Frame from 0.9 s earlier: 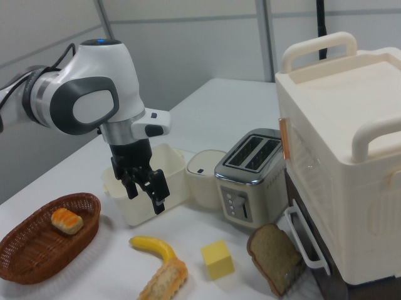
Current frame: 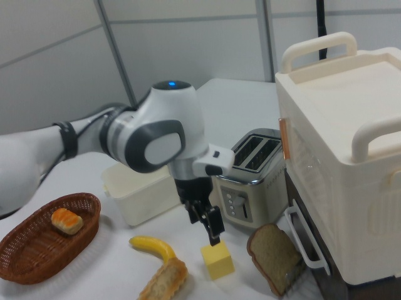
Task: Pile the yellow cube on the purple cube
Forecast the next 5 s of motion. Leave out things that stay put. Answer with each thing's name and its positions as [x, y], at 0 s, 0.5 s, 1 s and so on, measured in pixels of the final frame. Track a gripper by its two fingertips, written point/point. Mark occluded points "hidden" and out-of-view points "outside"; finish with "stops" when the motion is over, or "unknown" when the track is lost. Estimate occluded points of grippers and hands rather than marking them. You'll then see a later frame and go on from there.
yellow cube: [217, 259] [219, 259] [219, 258] [215, 255] [211, 253] hidden hidden hidden hidden hidden hidden
gripper: [216, 244]/[197, 224] [226, 269]/[210, 248] [228, 268]/[212, 249] [223, 268]/[207, 249] [220, 257]/[207, 246] outside/[220, 288] outside outside outside outside outside

